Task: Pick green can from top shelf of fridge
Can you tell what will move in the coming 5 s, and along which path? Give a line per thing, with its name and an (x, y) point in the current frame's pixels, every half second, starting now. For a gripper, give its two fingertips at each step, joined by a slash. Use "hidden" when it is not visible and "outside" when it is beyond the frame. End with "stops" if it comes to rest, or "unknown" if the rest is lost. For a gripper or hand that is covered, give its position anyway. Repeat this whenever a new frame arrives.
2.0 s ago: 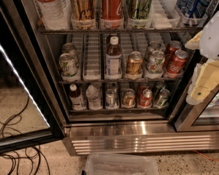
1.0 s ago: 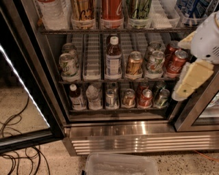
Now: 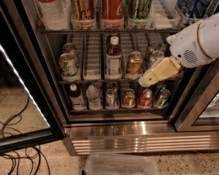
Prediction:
robot gripper: (141, 83)/(167, 39) (131, 84)/(157, 36) (118, 79)/(155, 28) (110, 73)/(157, 21) (110, 68)/(160, 18) (112, 66)/(167, 18) (119, 70)/(183, 28) (124, 61)/(199, 24) (121, 56)/(198, 22) (117, 52)/(194, 20) (120, 45)/(202, 17)

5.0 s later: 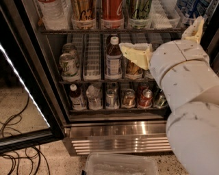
robot gripper: (120, 45)/(202, 17) (117, 39)/(194, 12) (115, 32)/(187, 9) (113, 25)/(181, 5) (111, 18)/(175, 2) (118, 12)/(172, 1) (126, 6)/(168, 1) (127, 7)/(165, 2) (126, 8)/(164, 2) (125, 4)/(159, 0) (126, 2)/(159, 0)

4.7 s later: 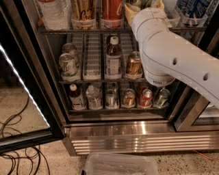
green soda can: (140, 10) (140, 10) (141, 9) (141, 8) (143, 4) (143, 3) (144, 3) (144, 2) (141, 3) (138, 5) (133, 6)
robot gripper: (126, 3)/(159, 0) (126, 2)/(158, 0) (127, 2)/(157, 0) (128, 1)/(154, 0) (129, 0)/(155, 0) (129, 0)/(156, 0) (129, 0)/(157, 0) (128, 0)/(155, 0) (125, 0)/(150, 0) (122, 3)/(146, 0) (116, 8)/(139, 1)

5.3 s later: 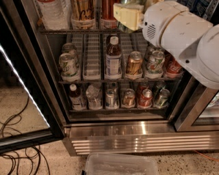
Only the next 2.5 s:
green soda can: (131, 8) (132, 29) (133, 52) (131, 54) (124, 68) (115, 87)
robot gripper: (115, 10)/(138, 1) (114, 33)/(135, 24) (116, 57)/(134, 46) (114, 59)/(132, 48) (107, 72)/(126, 62) (99, 90)/(118, 80)

